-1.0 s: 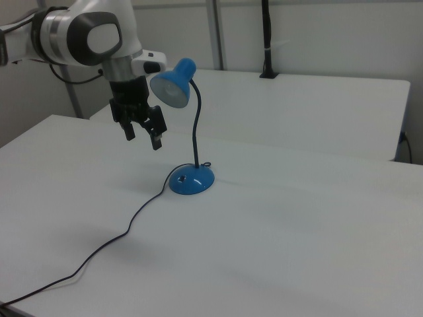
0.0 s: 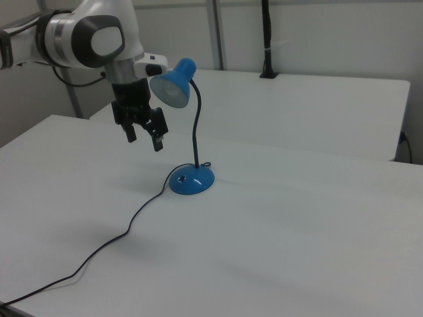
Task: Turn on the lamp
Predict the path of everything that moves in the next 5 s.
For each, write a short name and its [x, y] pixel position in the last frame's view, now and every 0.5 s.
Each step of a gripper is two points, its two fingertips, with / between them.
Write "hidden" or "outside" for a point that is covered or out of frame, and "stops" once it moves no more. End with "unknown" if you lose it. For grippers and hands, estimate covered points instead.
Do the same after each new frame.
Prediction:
robot gripper: [132, 141]/[159, 150] [147, 150]/[161, 155] [161, 159]/[164, 160] [169, 165]/[172, 165] [177, 170]/[180, 171] [180, 174]/[183, 175] stops

